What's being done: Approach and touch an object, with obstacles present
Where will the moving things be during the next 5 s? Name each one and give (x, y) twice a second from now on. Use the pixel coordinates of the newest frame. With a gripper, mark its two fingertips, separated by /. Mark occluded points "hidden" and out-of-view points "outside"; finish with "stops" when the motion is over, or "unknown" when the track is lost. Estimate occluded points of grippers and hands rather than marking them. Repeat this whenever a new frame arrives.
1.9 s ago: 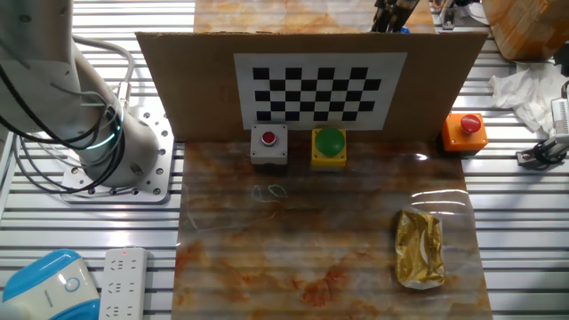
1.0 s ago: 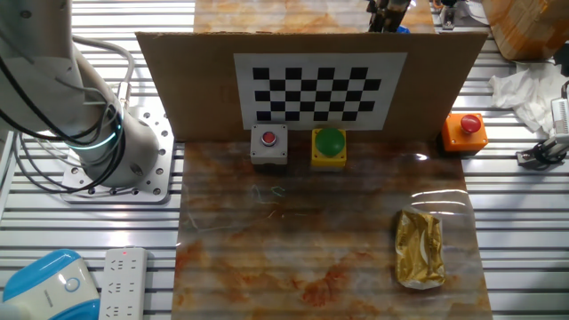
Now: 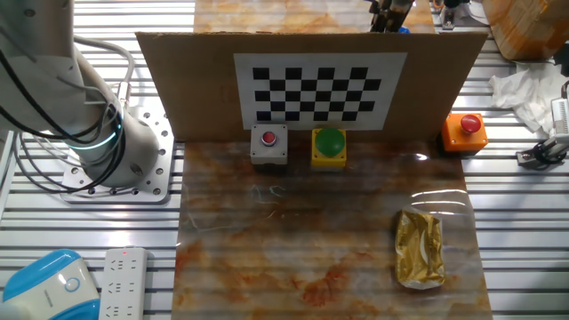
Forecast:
gripper: (372, 51)/(372, 51) (370, 49)/(370, 49) (361, 45)/(361, 45) (346, 44)/(346, 44) (340, 46)/(340, 46) (337, 50)/(337, 50) stops

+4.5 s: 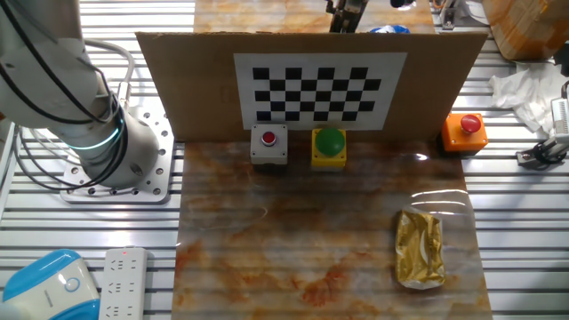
gripper: (333, 53)/(333, 53) (333, 52)/(333, 52) (334, 53)/(334, 53) (334, 53)/(334, 53) (334, 53)/(334, 53) (337, 58)/(337, 58) (338, 61)/(338, 61) (340, 62)/(340, 62) (343, 58)/(343, 58) stops

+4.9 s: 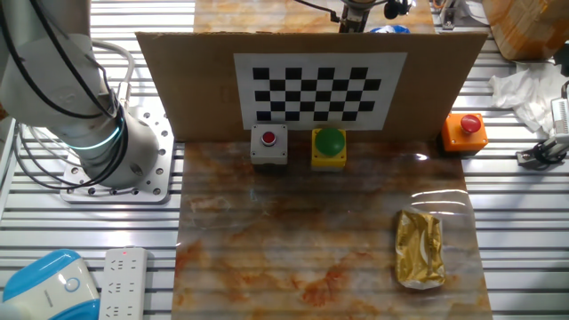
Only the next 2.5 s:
gripper: (345, 57)/(345, 57) (345, 56)/(345, 56) (341, 50)/(341, 50) (338, 47)/(338, 47) (335, 45)/(335, 45) (334, 44)/(334, 44)

